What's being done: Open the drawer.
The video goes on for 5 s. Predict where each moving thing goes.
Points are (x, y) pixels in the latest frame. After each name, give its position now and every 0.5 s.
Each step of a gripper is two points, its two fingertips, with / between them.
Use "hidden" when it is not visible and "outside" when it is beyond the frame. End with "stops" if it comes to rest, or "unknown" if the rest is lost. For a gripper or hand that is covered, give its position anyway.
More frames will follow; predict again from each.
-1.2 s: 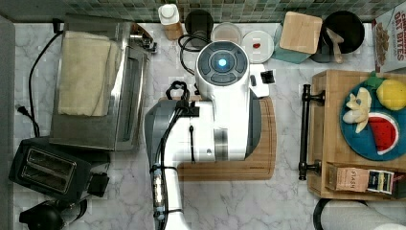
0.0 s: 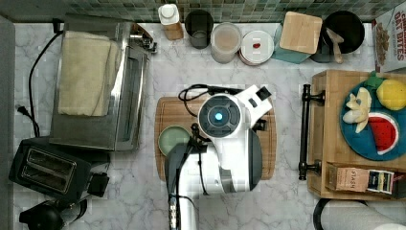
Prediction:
wooden drawer with black handle: (353, 134) (353, 134) (353, 134) (353, 134) (353, 134) (353, 134) (353, 134) (351, 134) (339, 133) (305, 132) (291, 131)
gripper: (257, 125)/(226, 121) (289, 130)/(259, 127) (317, 125)/(286, 124) (318, 126)/(288, 124) (316, 123)/(287, 121) (311, 125)/(283, 123) (310, 130)/(283, 128) (308, 131)/(282, 129) (292, 128)/(267, 123) (255, 125)/(230, 122) (241, 124)/(216, 121)

